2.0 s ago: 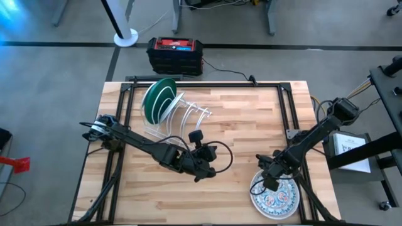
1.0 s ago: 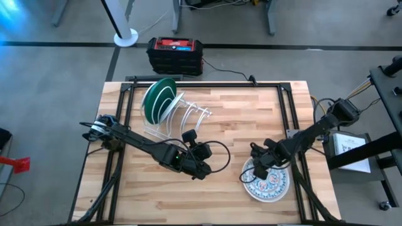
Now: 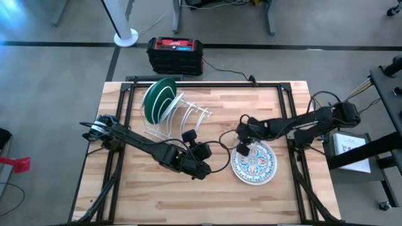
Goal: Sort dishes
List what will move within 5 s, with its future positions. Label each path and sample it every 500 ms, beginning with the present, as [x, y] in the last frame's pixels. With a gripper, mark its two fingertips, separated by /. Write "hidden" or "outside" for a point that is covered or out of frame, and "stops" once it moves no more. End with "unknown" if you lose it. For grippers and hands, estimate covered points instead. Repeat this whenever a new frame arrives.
robot's left gripper: [208, 145]/[208, 145] [218, 138]/[218, 138] [232, 132]/[232, 132] [236, 141]/[236, 141] [237, 154]/[237, 154] [239, 161]/[239, 161] [239, 162]/[239, 162] stops
robot's right gripper: [238, 138]/[238, 138] [242, 132]/[242, 132] [254, 132]/[254, 131] [262, 136]/[262, 136] [268, 141]/[269, 139] [267, 147]/[270, 143] [265, 152]/[269, 146] [264, 154]/[268, 148] stops

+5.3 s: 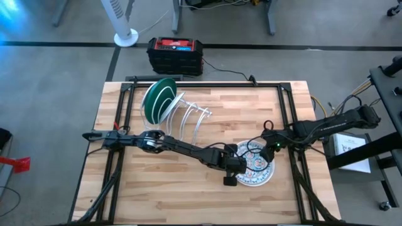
robot's left gripper: [236, 164]/[236, 164] [236, 164]/[236, 164] [236, 163]/[236, 163] [237, 163]/[237, 163] [240, 160]/[240, 160] [241, 160]/[241, 160] [243, 159]/[243, 159] [248, 154]/[248, 154] [239, 141]/[240, 146] [237, 142]/[239, 151] [238, 143]/[239, 152]
robot's right gripper: [260, 156]/[264, 151] [261, 157]/[265, 152] [260, 157]/[264, 152] [260, 156]/[264, 151] [262, 154]/[264, 151] [263, 150]/[263, 150] [262, 149]/[262, 149] [262, 149]/[262, 148] [262, 148]/[262, 148] [259, 146]/[259, 146] [258, 143]/[258, 143]

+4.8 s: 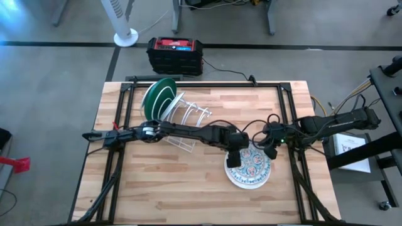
blue patterned plate: [247, 163] [248, 163] [249, 162] [251, 161] [255, 161] [255, 160] [256, 159] [255, 158] [251, 157] stops
robot's left gripper: [237, 144]/[239, 153] [240, 145]/[241, 154] [241, 150]/[242, 155] [242, 152]/[242, 154] [244, 150]/[244, 151] [244, 150]/[244, 150] [245, 148]/[245, 149] [245, 147]/[245, 147] [244, 146]/[244, 146] stops
robot's right gripper: [259, 144]/[259, 144] [256, 143]/[256, 143] [255, 142]/[255, 142] [254, 142]/[254, 142] [256, 142]/[256, 140] [258, 141]/[258, 136] [264, 135]/[265, 130] [267, 133]/[268, 128] [267, 133]/[268, 128] [269, 141]/[269, 136] [265, 150]/[264, 142]

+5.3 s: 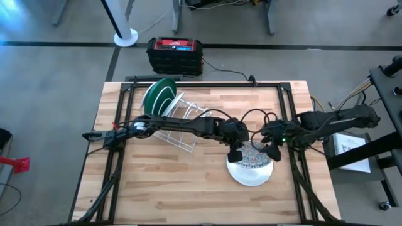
blue patterned plate: [250, 154] [250, 154] [249, 151] [249, 149] [247, 145] [243, 138] [227, 118] [209, 101] [191, 95] [185, 100] [183, 106]
robot's left gripper: [243, 143]/[243, 143] [244, 141]/[244, 143] [241, 138]/[241, 146] [243, 142]/[243, 146] [242, 141]/[242, 142] [237, 134]/[237, 135] [227, 119]/[228, 120] [200, 101]/[201, 102] [181, 99]/[182, 100] [175, 103]/[176, 104] [176, 109]/[177, 110]
robot's right gripper: [260, 151]/[261, 144] [257, 148]/[257, 147] [256, 146]/[256, 145] [254, 143]/[254, 142] [254, 143]/[255, 138] [264, 138]/[264, 130] [266, 136]/[265, 128] [260, 138]/[260, 131] stops

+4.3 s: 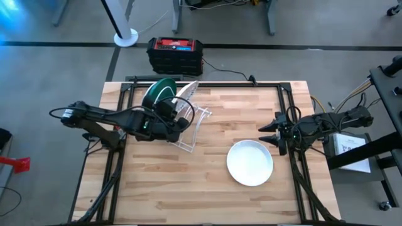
blue patterned plate: [185, 97] [184, 104] [183, 108] [182, 111] [181, 114] [181, 115] [181, 116] stops
robot's left gripper: [176, 101]/[177, 101] [176, 107]/[177, 107] [176, 111]/[177, 112] [176, 114]/[177, 114] [175, 117]/[175, 118] [175, 120]/[176, 120] [175, 121]/[176, 121] [175, 121]/[177, 122] [175, 121]/[177, 122] [176, 123]/[177, 123] [174, 122]/[180, 125]

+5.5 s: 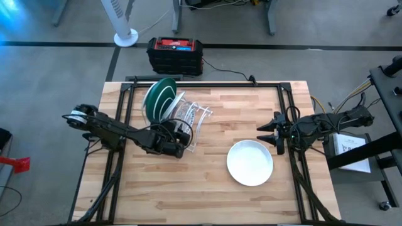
robot's left gripper: [175, 121]/[182, 124] [175, 121]/[182, 124] [174, 120]/[183, 124] [174, 120]/[183, 124] [173, 119]/[183, 124] [172, 120]/[182, 125] [173, 119]/[184, 125] [173, 119]/[184, 125] [174, 117]/[185, 123] [175, 113]/[186, 120] [199, 122]/[207, 132]
robot's right gripper: [257, 137]/[257, 130] [257, 137]/[257, 130] [257, 137]/[257, 130] [257, 137]/[257, 130] [257, 137]/[257, 130] [257, 137]/[257, 130] [257, 137]/[257, 130] [257, 137]/[257, 130] [257, 137]/[257, 130] [257, 137]/[257, 130] [258, 144]/[259, 138]

